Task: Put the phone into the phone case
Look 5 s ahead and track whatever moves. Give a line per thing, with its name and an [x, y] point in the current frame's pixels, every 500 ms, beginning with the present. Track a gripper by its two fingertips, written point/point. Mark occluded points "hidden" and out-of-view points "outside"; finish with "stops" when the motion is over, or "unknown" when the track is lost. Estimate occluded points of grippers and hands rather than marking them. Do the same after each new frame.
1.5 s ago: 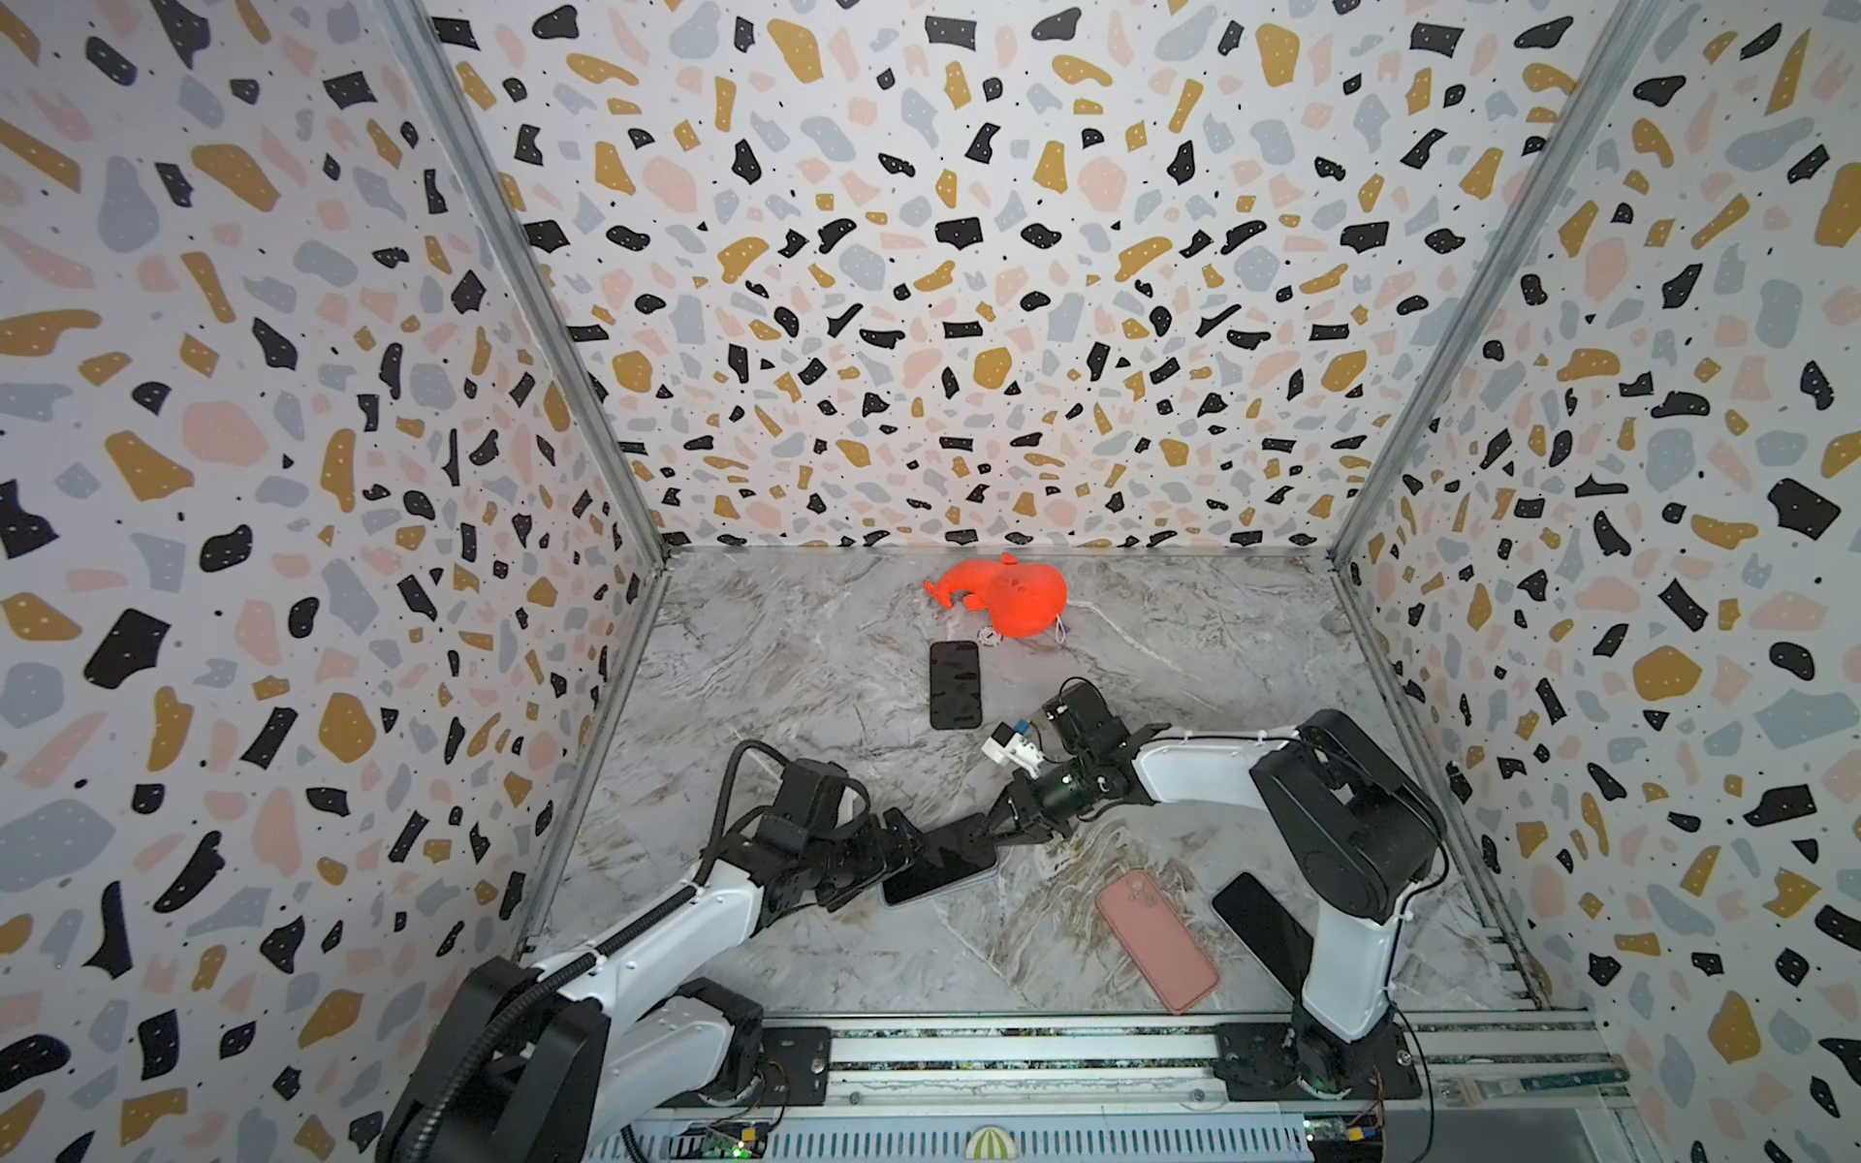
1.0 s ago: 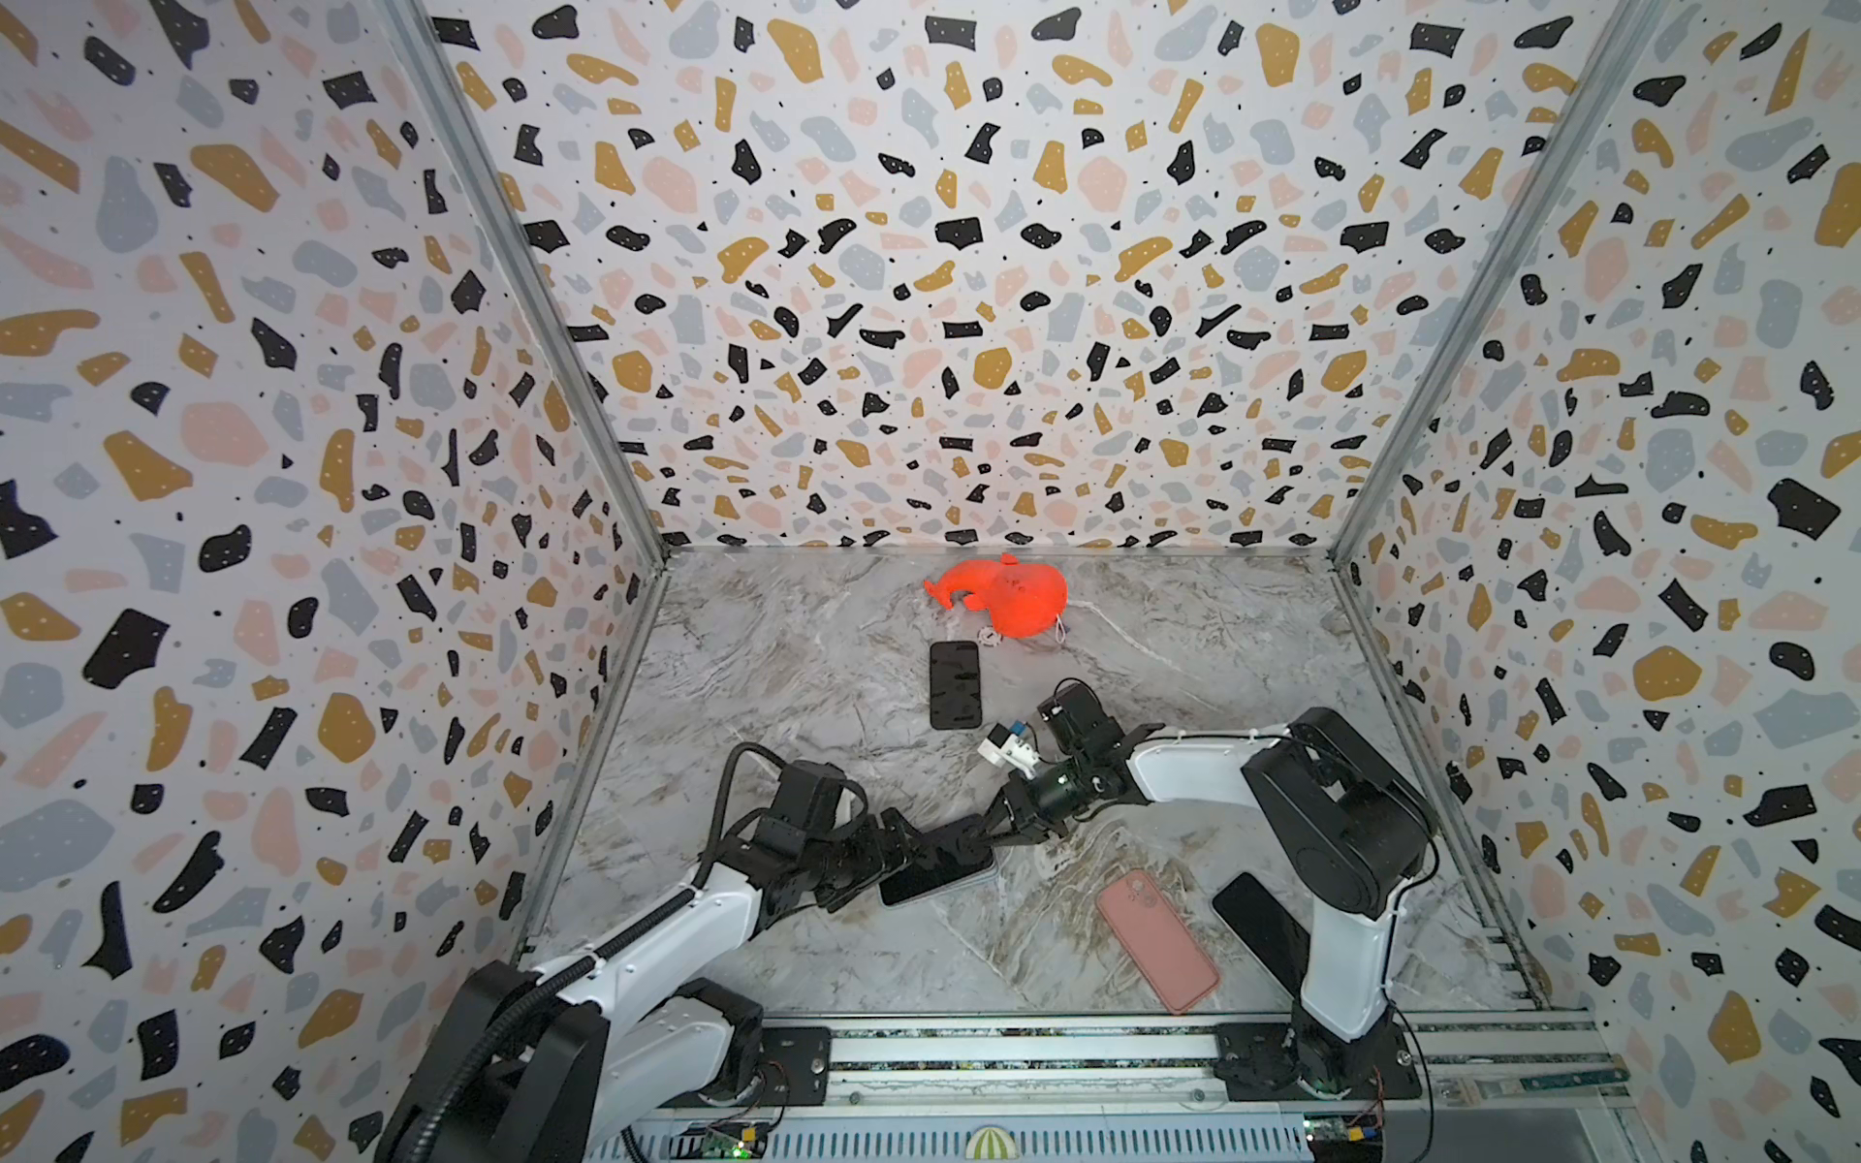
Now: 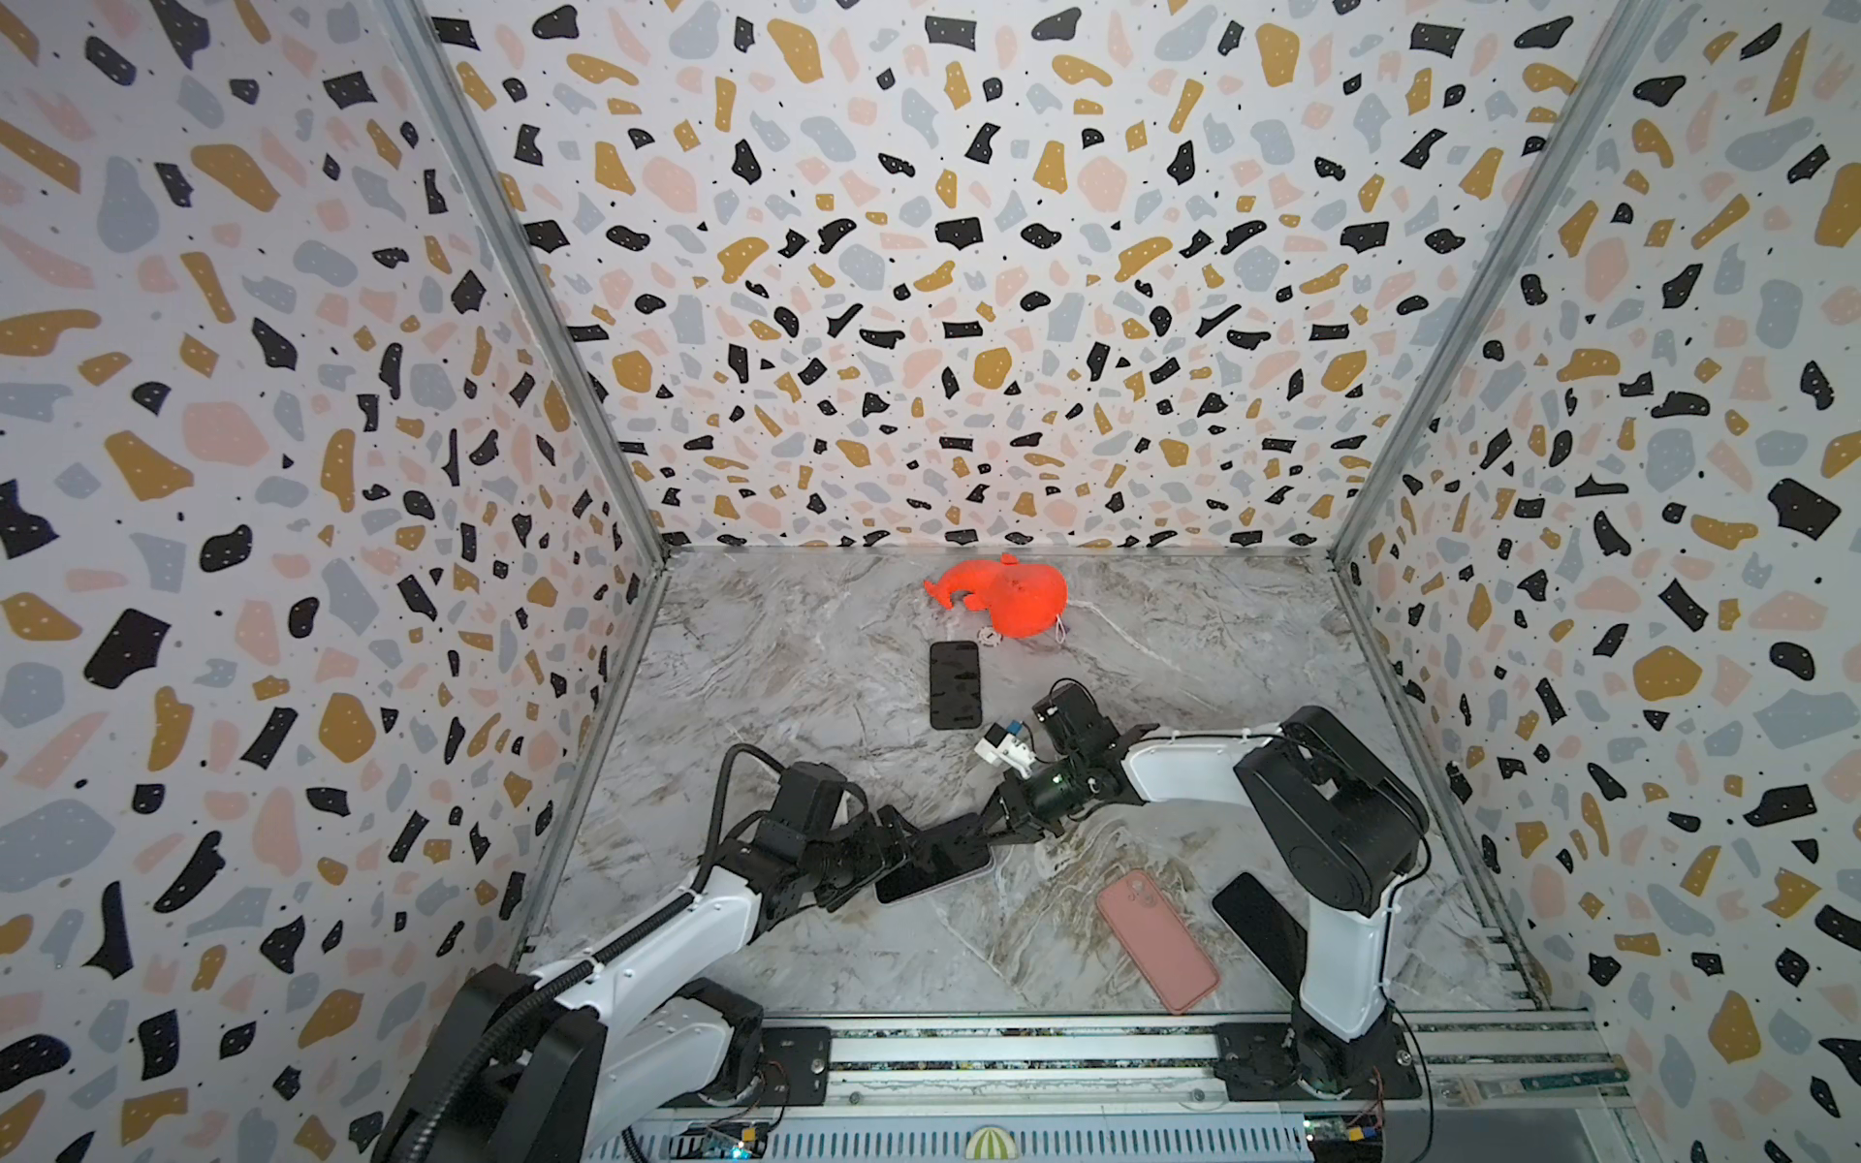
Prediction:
robot's right gripper: [968, 838]/[971, 840] [964, 835]/[967, 836] [967, 841]/[981, 844] [975, 829]/[1000, 829] [992, 817]/[1016, 814] [1016, 842]/[1030, 840] stops

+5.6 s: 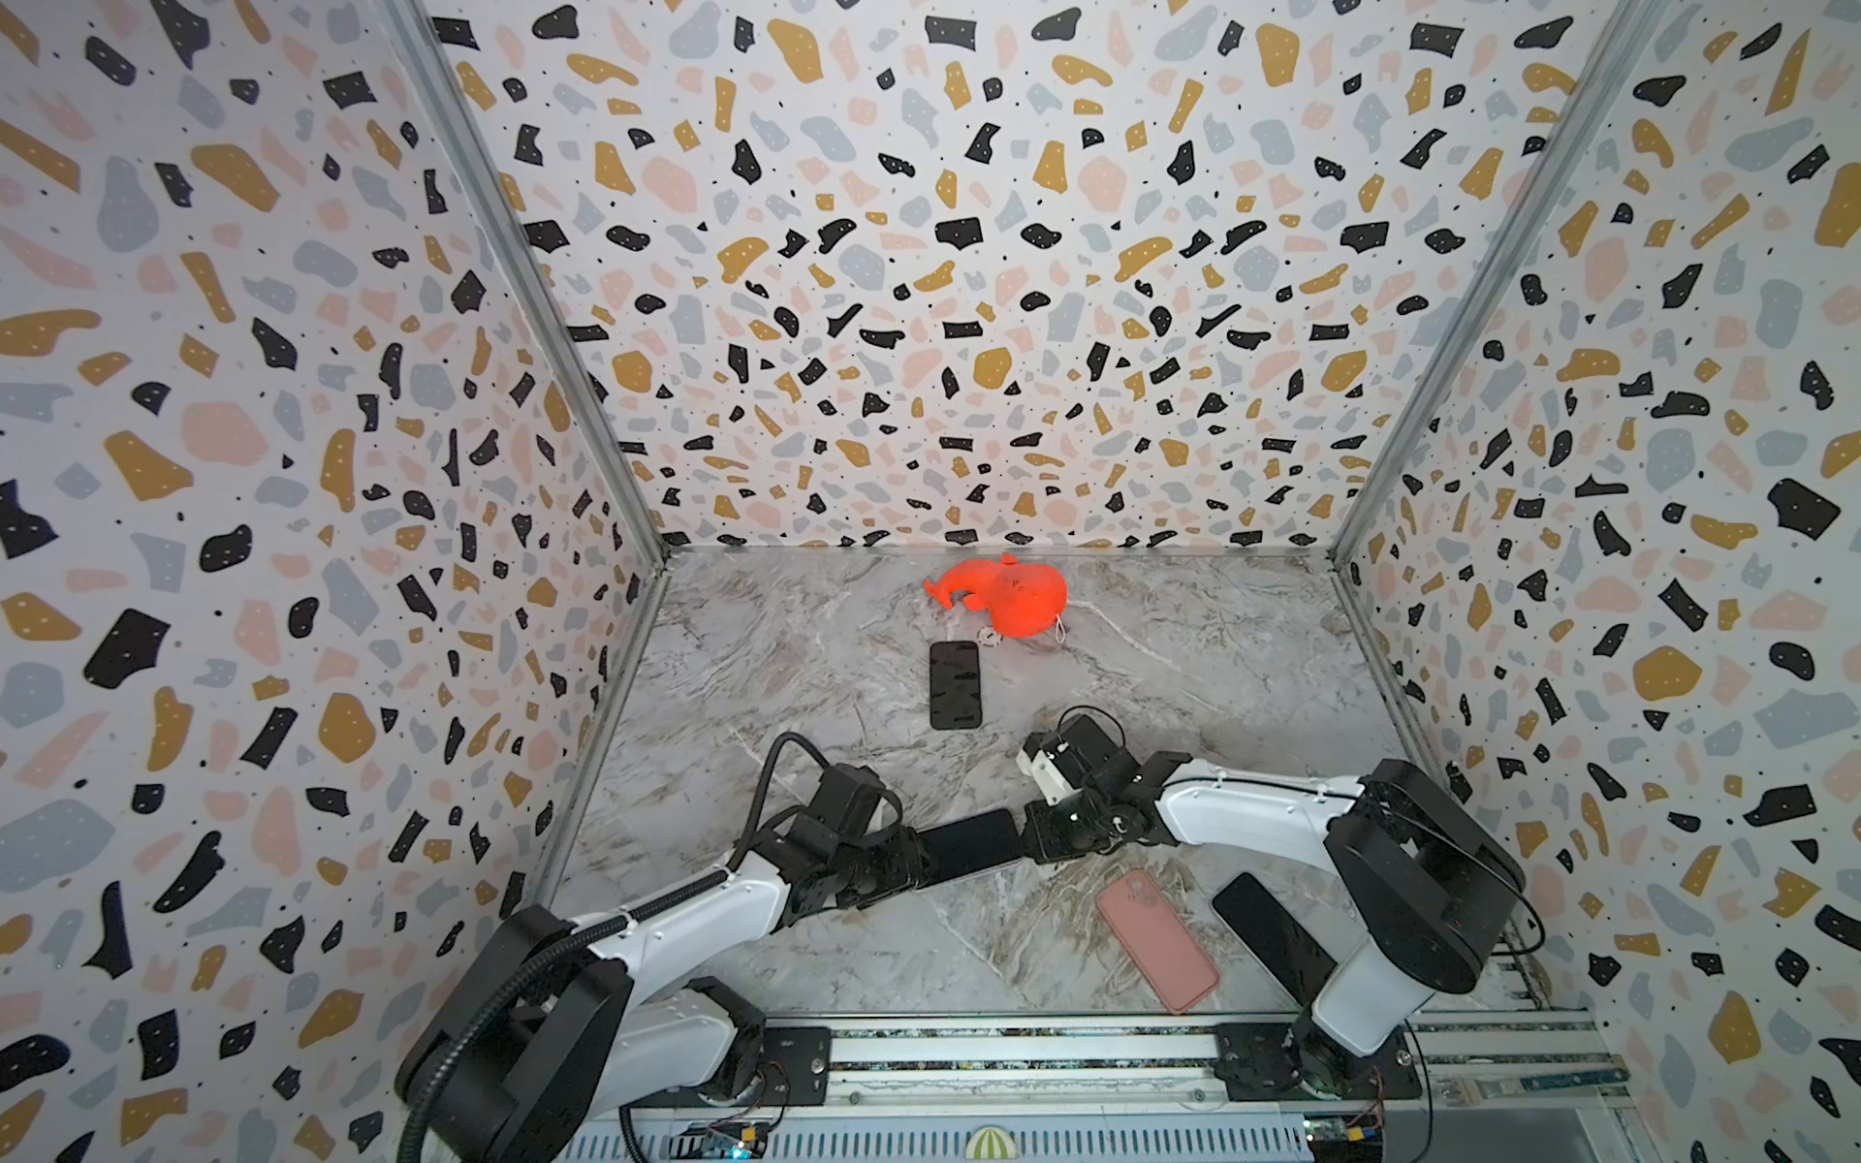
robot's left gripper: [906, 877]/[937, 865] [907, 875]/[937, 863] [907, 865]/[936, 854] [906, 855]/[935, 846] [896, 845]/[933, 834] [887, 864]/[925, 853] [901, 866]/[937, 853] [921, 840]/[953, 827] [957, 799]/[987, 788] [940, 848]/[976, 840] [961, 887]/[984, 881]
robot's right gripper: [1014, 847]/[1018, 847] [1014, 848]/[1017, 848] [1014, 848]/[1017, 848] [1015, 848]/[1017, 847] [1013, 859]/[1029, 855] [1003, 795]/[1029, 777] [984, 812]/[1007, 794] [991, 825]/[1010, 811] [1011, 850]/[1029, 839] [1026, 875]/[1045, 867] [1010, 894]/[1023, 887]

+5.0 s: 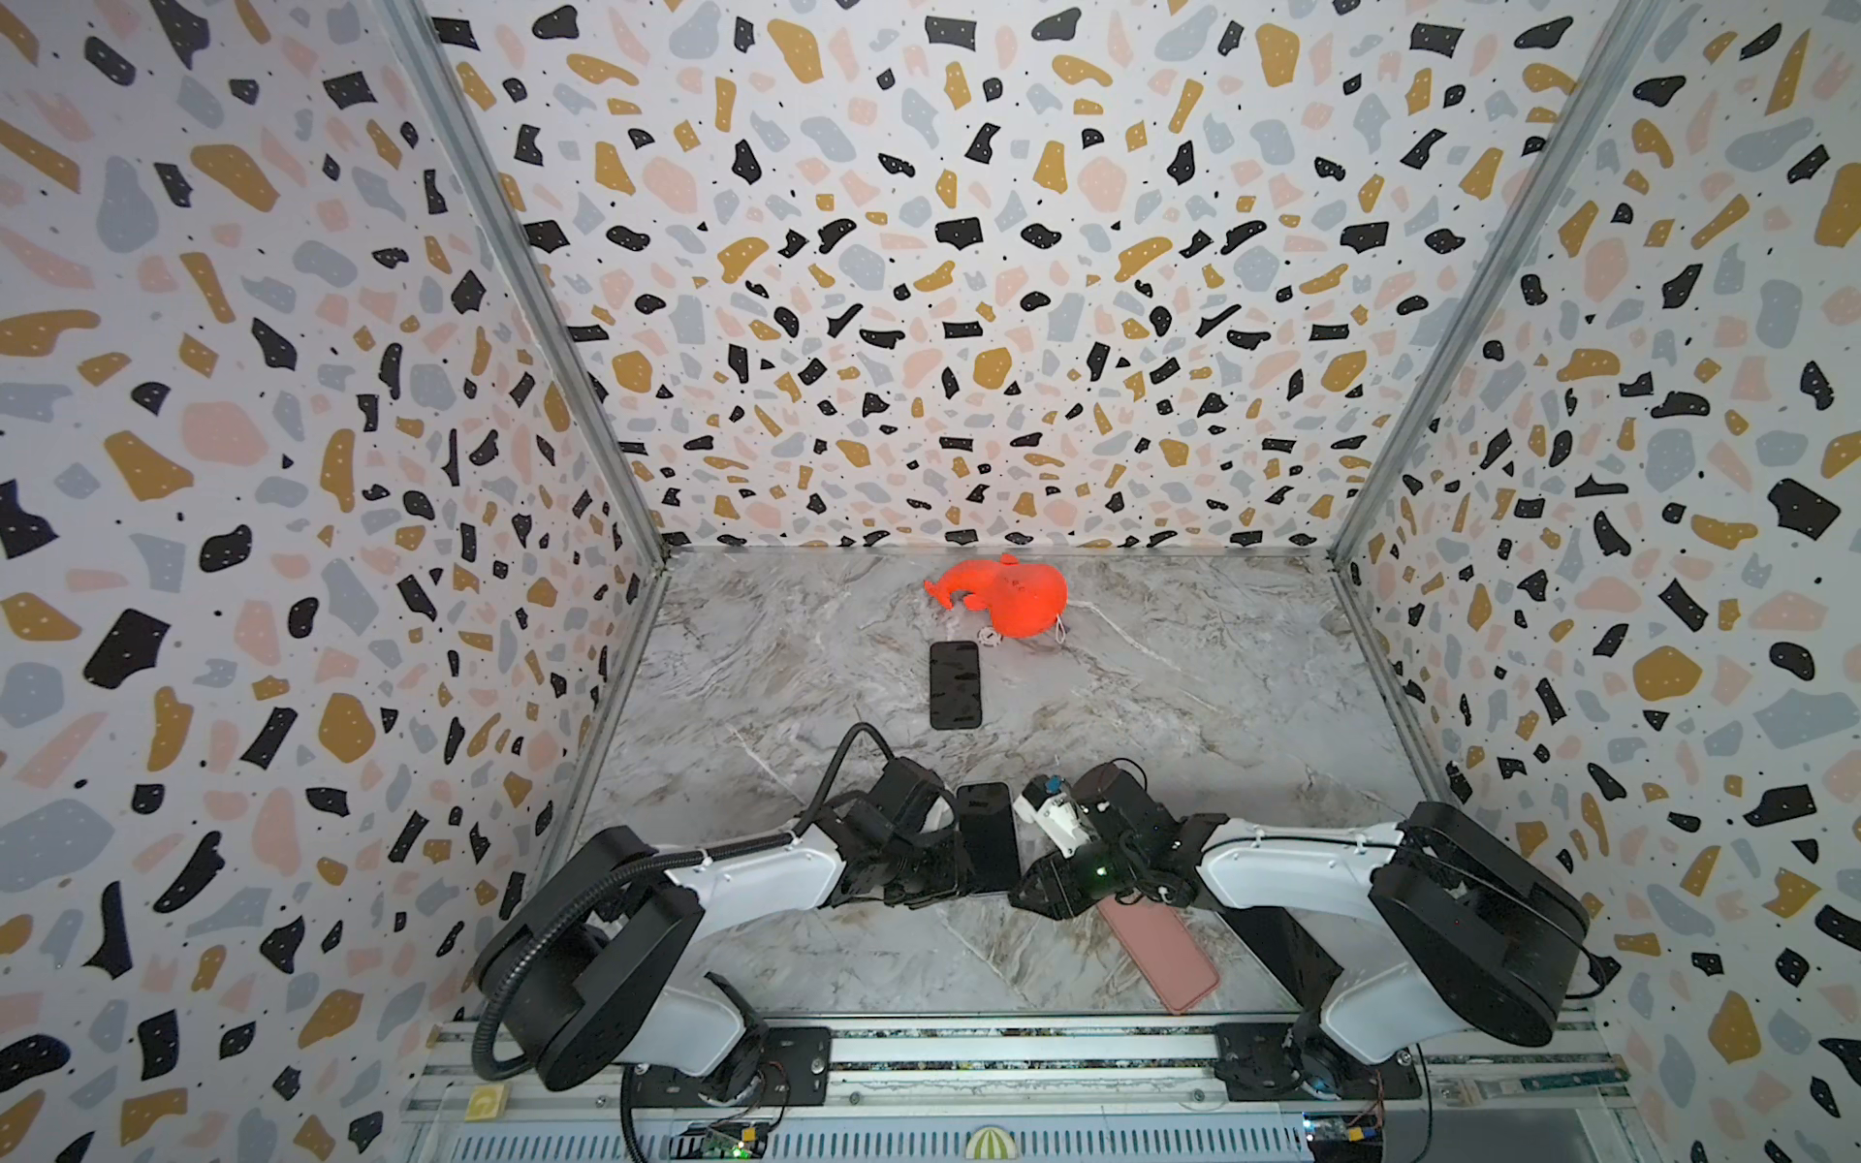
robot's right gripper: [1009, 894]/[1022, 888] [1008, 895]/[1020, 889] [1008, 897]/[1019, 891] [1002, 902]/[1012, 896] [1020, 864]/[1033, 861] [1014, 879]/[1026, 876] [1016, 882]/[1026, 880] [1018, 882]/[1025, 881] [1022, 877]/[1023, 877] [1010, 882]/[1010, 882] [1027, 860]/[1037, 858]

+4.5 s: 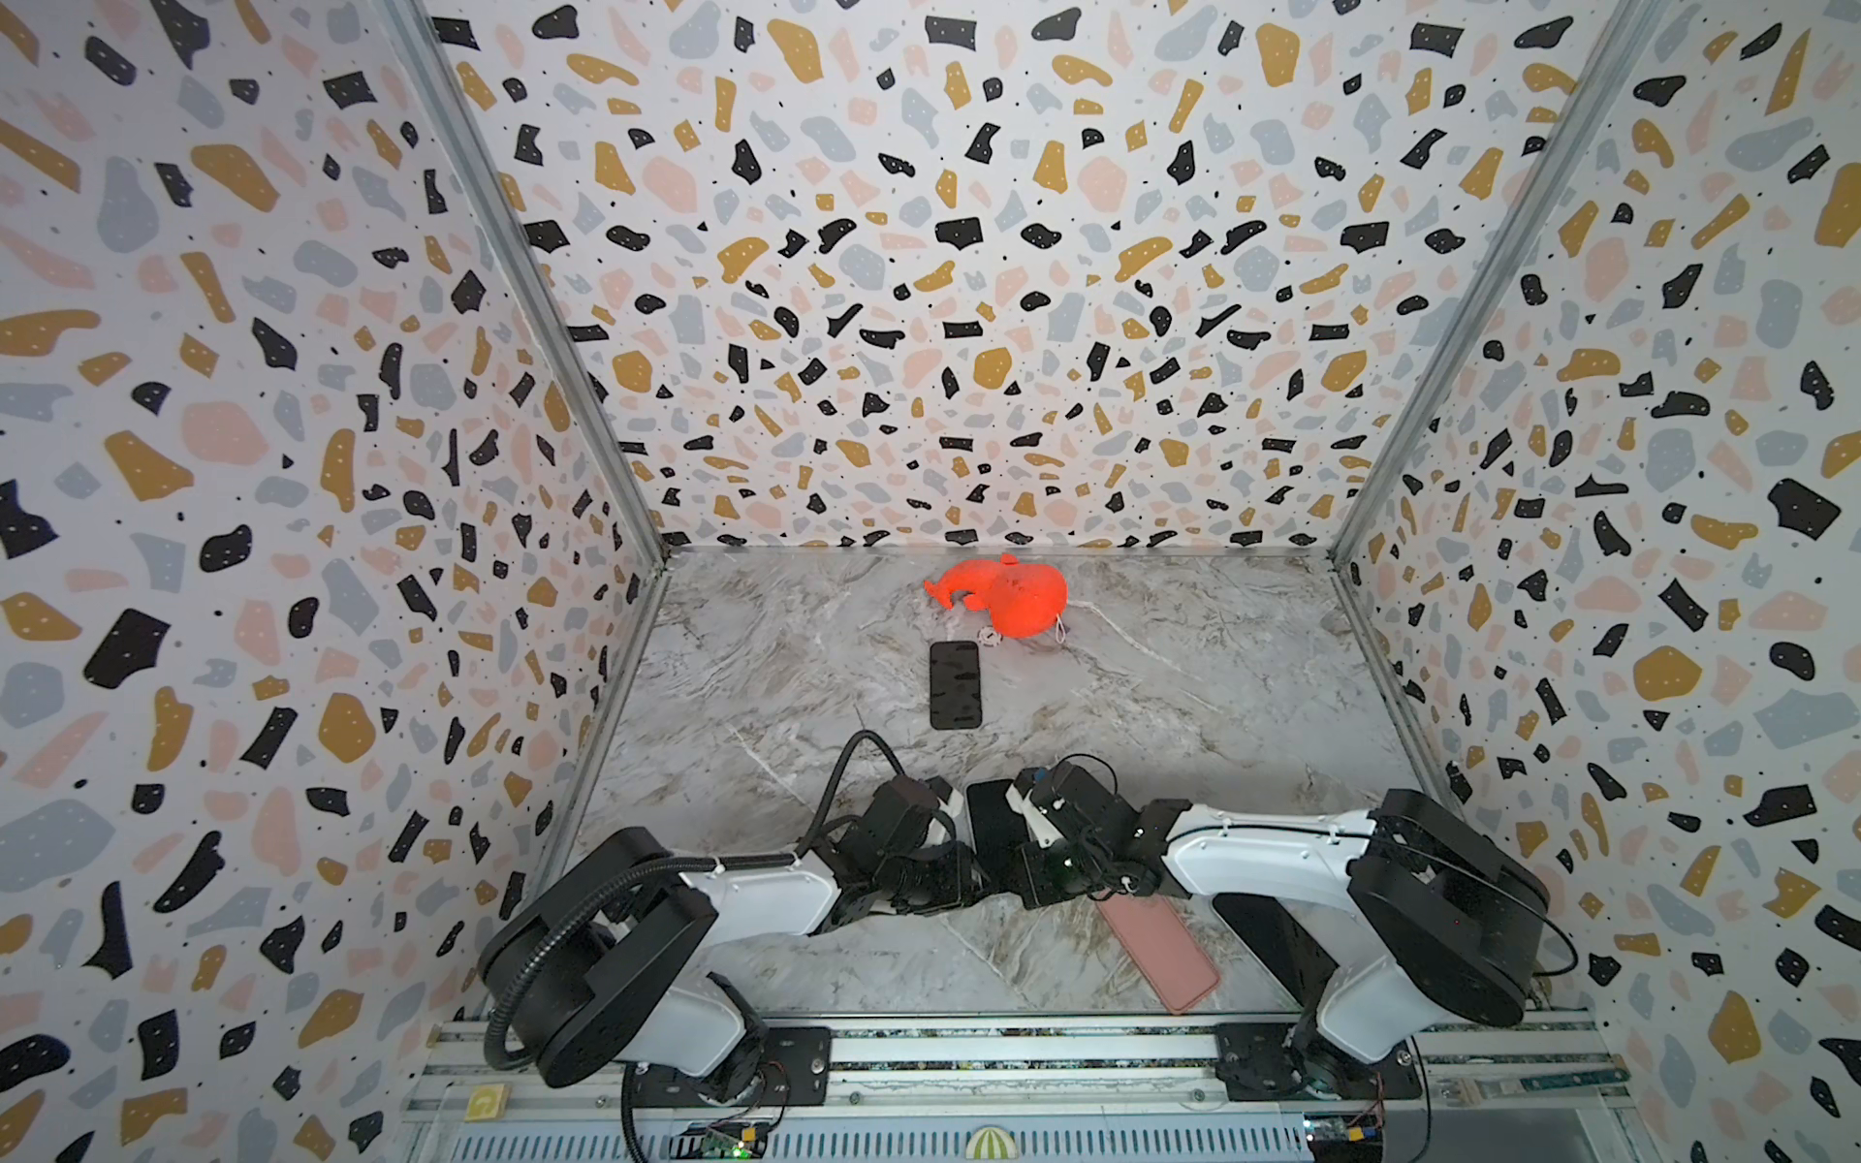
robot's left gripper: [979, 892]/[997, 888] [951, 881]/[976, 879] [957, 886]/[984, 886] [970, 881]/[992, 881] [974, 881]/[992, 881] [976, 883]/[987, 883] [976, 883]/[986, 883] [930, 878]/[965, 877] [933, 838]/[987, 832] [962, 840]/[1021, 838] [958, 844]/[1026, 842]
robot's right gripper: [1007, 883]/[1007, 883] [1027, 859]/[1036, 858] [1026, 863]/[1037, 861] [1027, 867]/[1038, 865] [1027, 870]/[1039, 868] [1025, 874]/[1033, 873] [1031, 871]/[1031, 871] [1008, 859]/[1038, 851] [1027, 816]/[1071, 808] [1078, 799]/[1123, 795] [1068, 814]/[1129, 805]

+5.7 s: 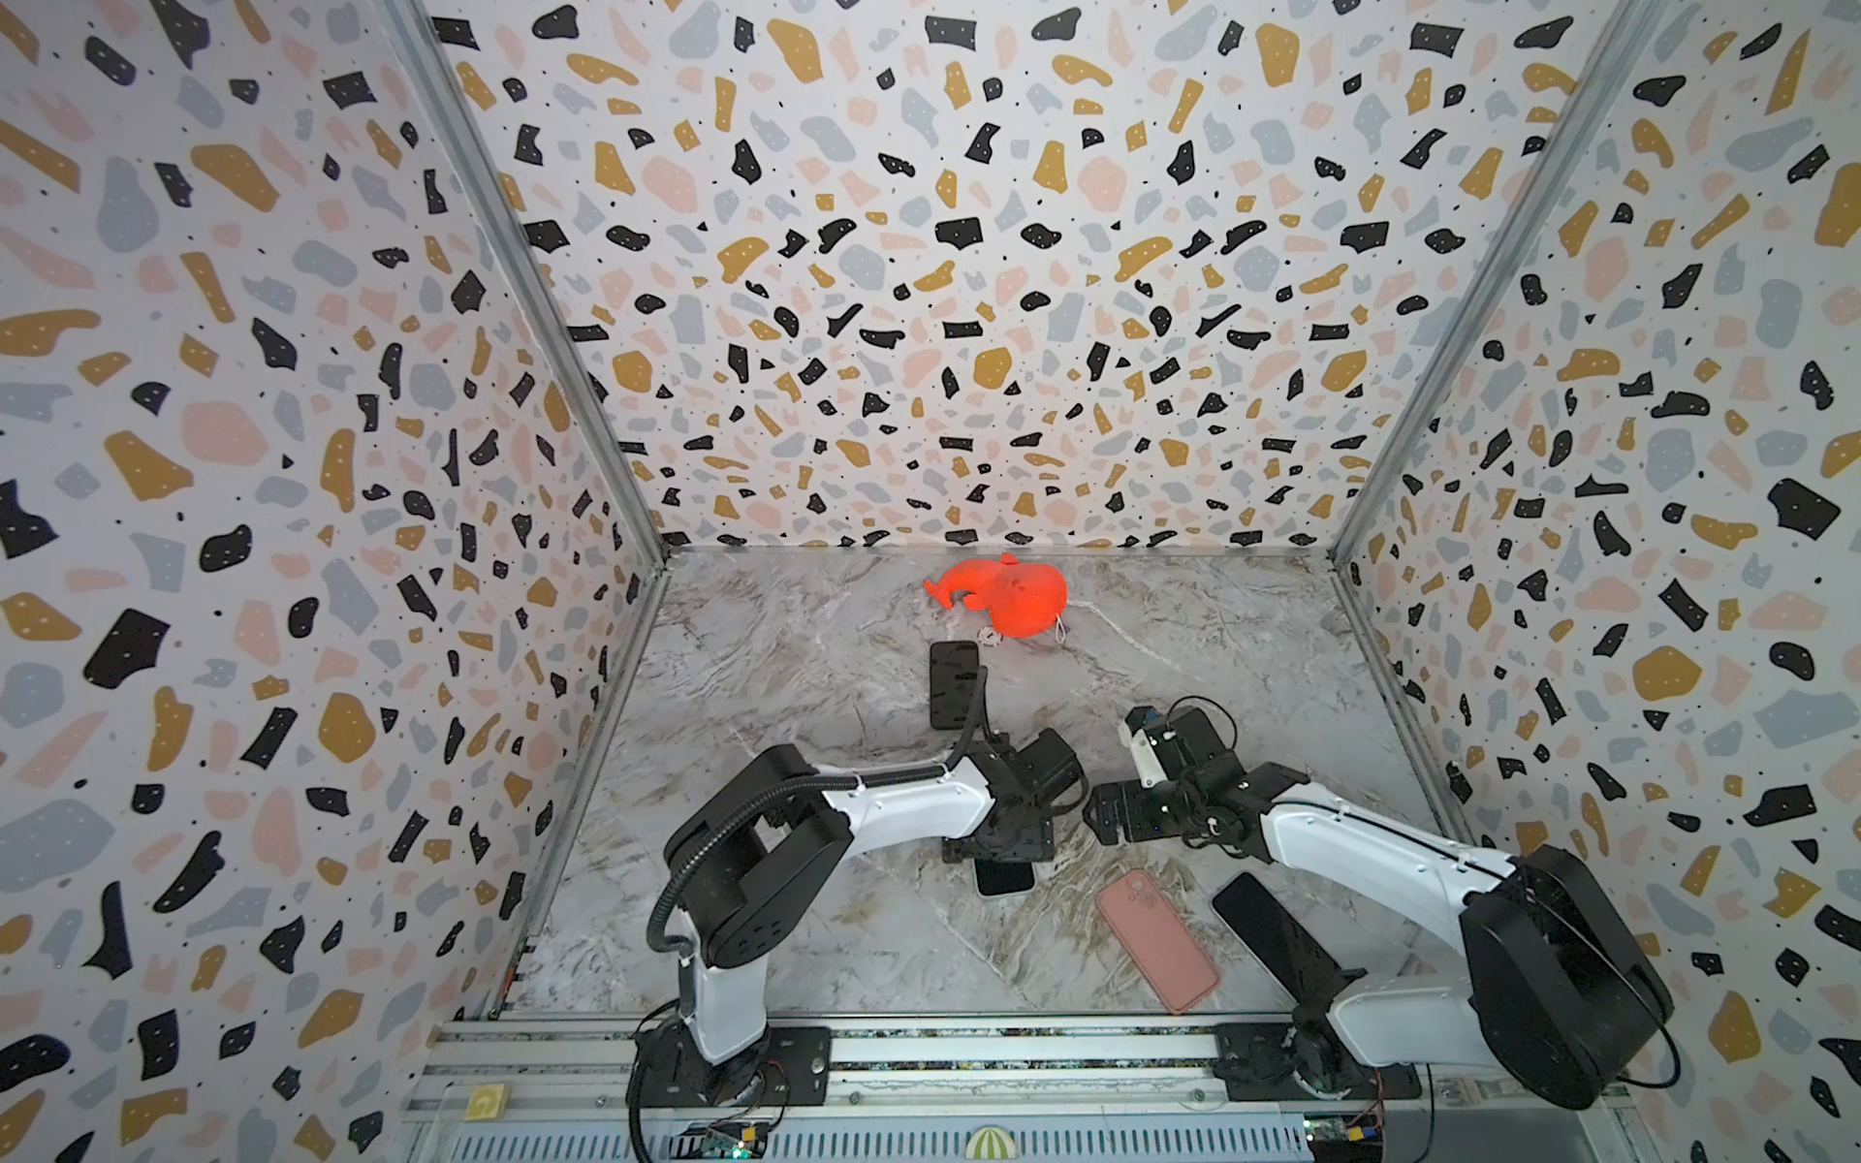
black phone in case: [1000, 837] [1000, 837] [1000, 837] [998, 835] [981, 820] [955, 796] [928, 766] [904, 721] [887, 688] stops
robot's left gripper: [969, 845]/[1033, 844] [972, 844]/[1028, 843] [972, 842]/[1025, 841] [972, 840]/[1024, 841] [969, 834]/[1021, 838] [948, 815]/[998, 820] [902, 764]/[952, 767] [864, 702]/[913, 704] [859, 685]/[905, 689] stops

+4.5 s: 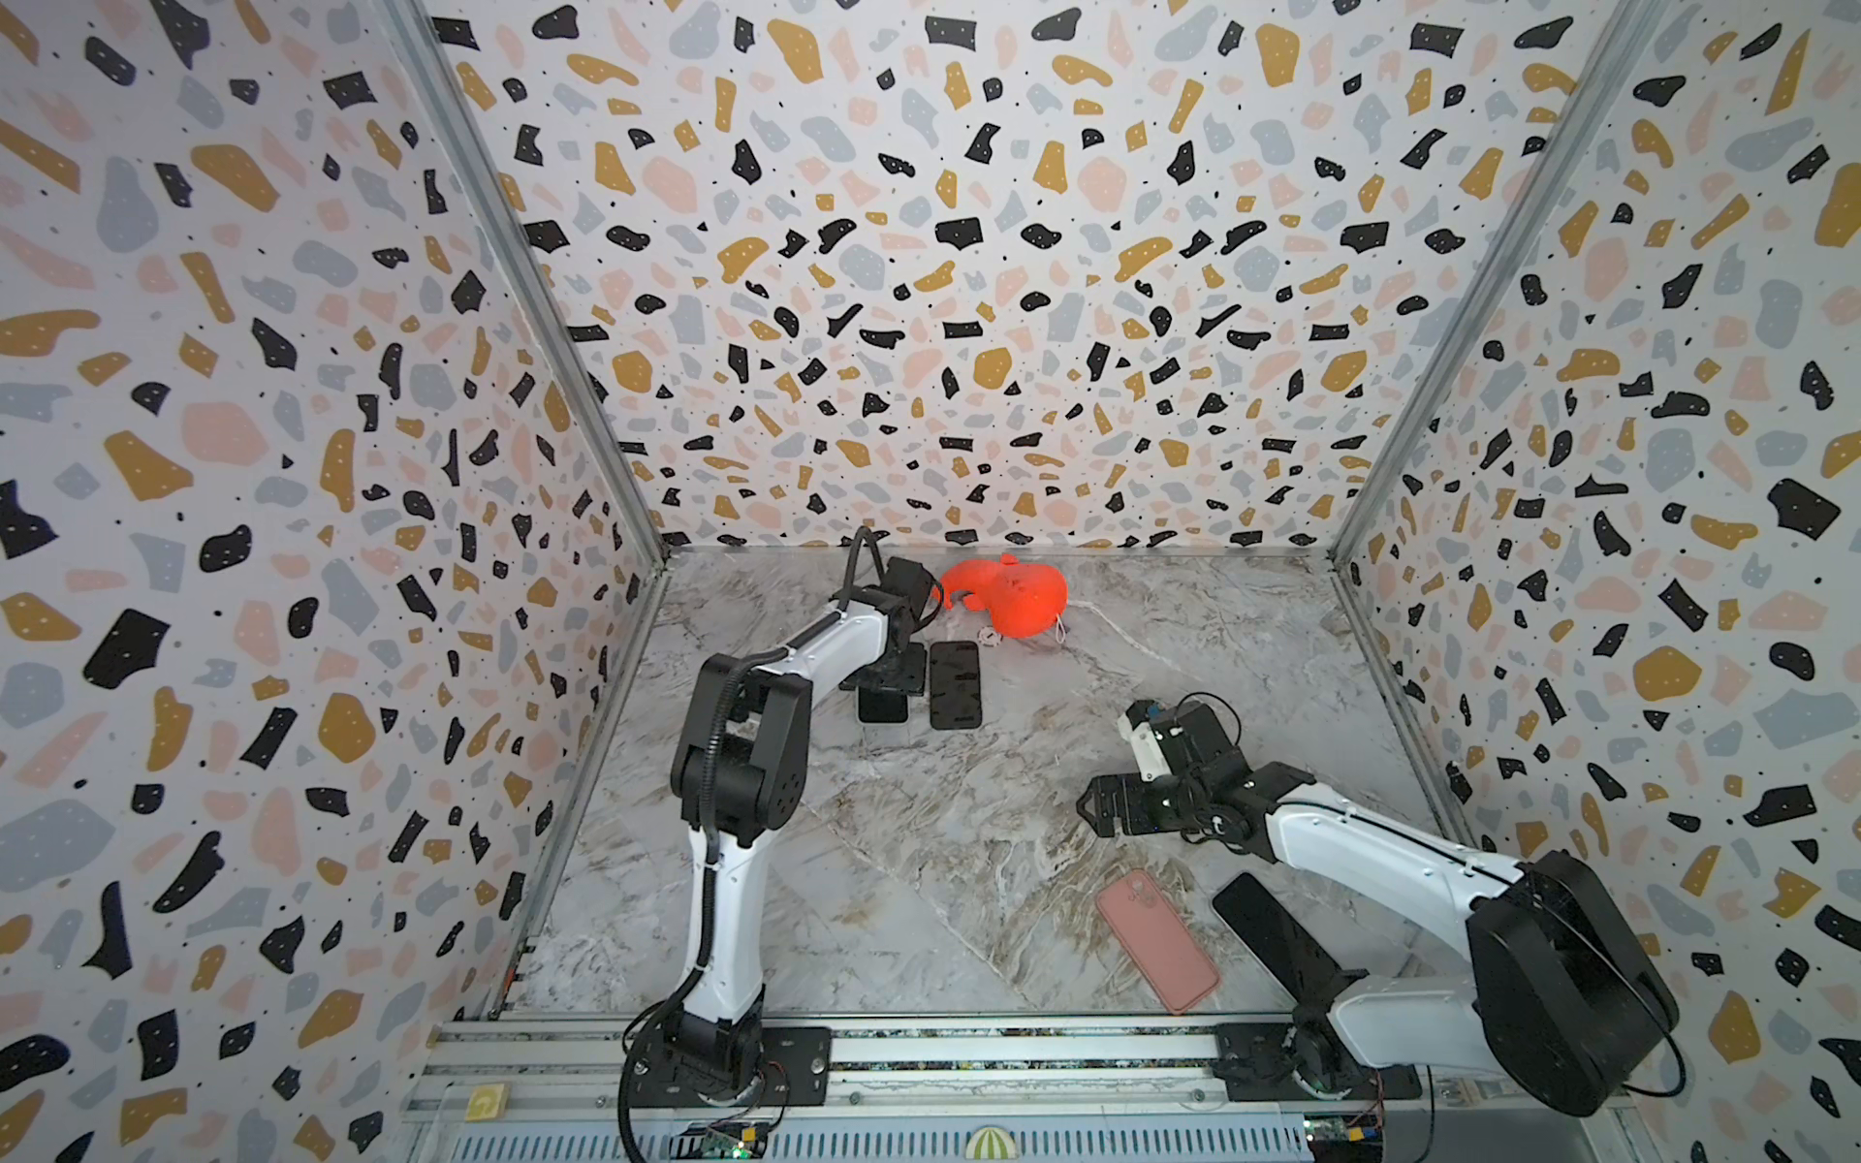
robot's left gripper: [862, 680]/[907, 684] [866, 682]/[911, 685] [875, 682]/[919, 685] [872, 686]/[920, 690] [868, 687]/[920, 691] [885, 699]/[942, 701] [969, 802]/[1025, 815] [984, 803]/[1039, 815] stops
robot's right gripper: [1078, 802]/[1137, 798] [1077, 801]/[1136, 798] [1075, 802]/[1132, 798] [1073, 801]/[1130, 798] [1073, 799]/[1131, 796] [1106, 801]/[1162, 802] [1108, 887]/[1155, 889] [1123, 891]/[1171, 894] [1138, 881]/[1192, 888] [1151, 900]/[1178, 905] [1152, 904]/[1159, 905]

